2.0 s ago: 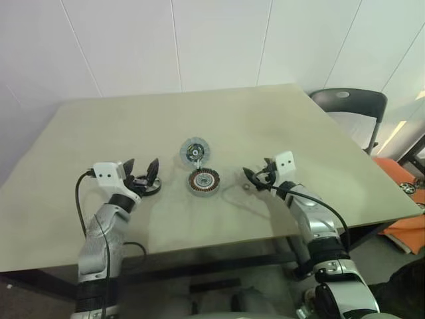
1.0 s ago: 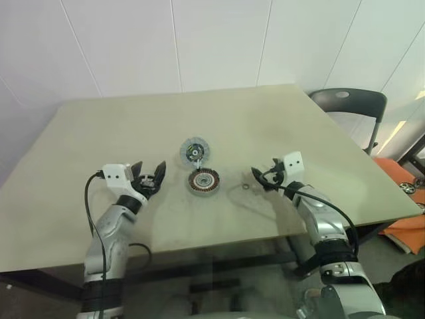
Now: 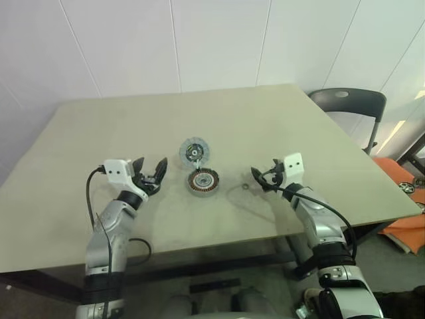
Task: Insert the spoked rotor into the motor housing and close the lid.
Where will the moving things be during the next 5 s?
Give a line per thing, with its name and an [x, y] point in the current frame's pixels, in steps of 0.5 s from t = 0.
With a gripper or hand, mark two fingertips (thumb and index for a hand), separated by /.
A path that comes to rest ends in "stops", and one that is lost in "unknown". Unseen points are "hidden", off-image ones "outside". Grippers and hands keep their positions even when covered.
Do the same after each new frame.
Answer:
left gripper: [143, 158]/[167, 158] [139, 153]/[162, 153] [138, 153]/[161, 153] [138, 158]/[161, 158] [137, 159]/[160, 160] [137, 158]/[160, 159] [137, 156]/[160, 156] [136, 155]/[159, 156] [134, 155]/[158, 154] [137, 155]/[161, 155] [139, 155]/[162, 155]

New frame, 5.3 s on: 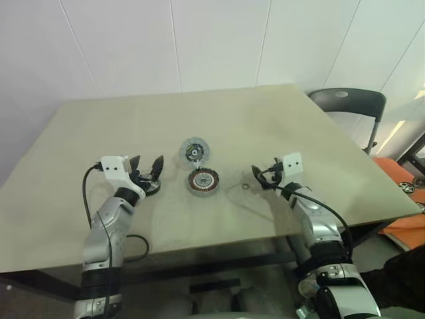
blue spray can: hidden hidden [416, 171] [414, 178] [409, 186] hidden hidden hidden hidden hidden hidden
left gripper: [139, 156]/[163, 155] [139, 156]/[162, 156] [133, 156]/[157, 156] [94, 86]/[133, 96] [89, 76]/[128, 81] [18, 77]/[63, 66] [88, 85]/[128, 86] [77, 69]/[121, 72] [60, 70]/[104, 68] [68, 75]/[111, 74] [71, 79]/[112, 78]
right gripper: [252, 165]/[275, 158] [250, 165]/[273, 158] [245, 163]/[268, 156] [244, 164]/[266, 156] [244, 165]/[266, 157] [243, 167]/[265, 158] [241, 167]/[263, 159] [242, 167]/[263, 159] [243, 163]/[265, 156] [250, 150]/[274, 145] [237, 147]/[261, 134]
human hand: outside [424, 171]/[414, 155] [424, 150]/[396, 159] [424, 148]/[415, 154] [424, 161]/[387, 165] [424, 134]/[412, 122] outside outside outside outside outside

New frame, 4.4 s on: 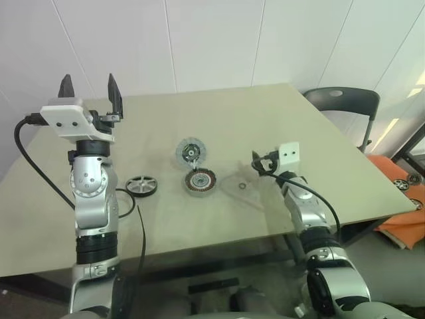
blue spray can: hidden hidden hidden [405, 152] [381, 178] [409, 165] [408, 170] [400, 167] hidden hidden hidden
left gripper: [68, 74]/[110, 73] [71, 78]/[112, 78] [73, 84]/[114, 83] [74, 84]/[115, 84] [75, 85]/[116, 84] [39, 85]/[82, 78] [34, 87]/[77, 80] [30, 74]/[76, 70] [35, 87]/[77, 80] [104, 150]/[135, 150] [103, 146]/[135, 144]
right gripper: [252, 150]/[277, 147] [239, 148]/[264, 136] [238, 138]/[264, 122] [269, 118]/[301, 110] [278, 117]/[310, 110] [272, 119]/[303, 112] [271, 122]/[302, 115] [272, 124]/[302, 118] [270, 124]/[300, 117] [252, 135]/[279, 124] [311, 75]/[354, 69]
human hand: outside outside outside [424, 110]/[379, 101] [384, 161]/[326, 134] [423, 138]/[369, 136] [421, 150]/[369, 148] [410, 157]/[351, 145] outside outside outside

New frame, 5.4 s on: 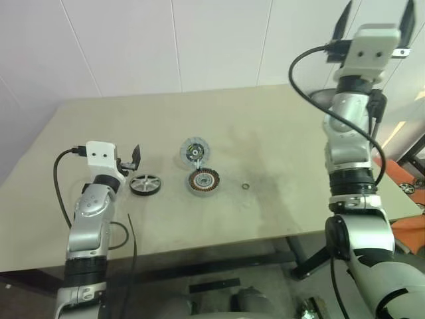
left gripper: [108, 146]/[139, 145] [111, 143]/[142, 142] [113, 139]/[143, 141] [116, 141]/[145, 143] [122, 155]/[150, 156] [124, 161]/[151, 163] [143, 157]/[168, 160] [146, 159]/[171, 164] [139, 166]/[164, 171] [136, 167]/[162, 172] [135, 167]/[161, 171]
right gripper: [351, 1]/[412, 0] [307, 12]/[362, 0] [373, 3]/[416, 2] [263, 54]/[305, 39] [229, 142]/[255, 128] [223, 161]/[247, 146] [233, 171]/[255, 158] [226, 173]/[247, 159] [219, 171]/[240, 157] [219, 173]/[240, 160] [220, 174]/[240, 160]

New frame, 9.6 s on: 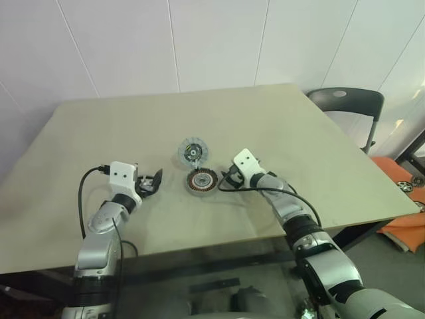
human hand: outside outside outside outside outside [4, 178]/[2, 193] [3, 176]/[2, 187] [2, 175]/[2, 183] [1, 173]/[1, 180] outside outside

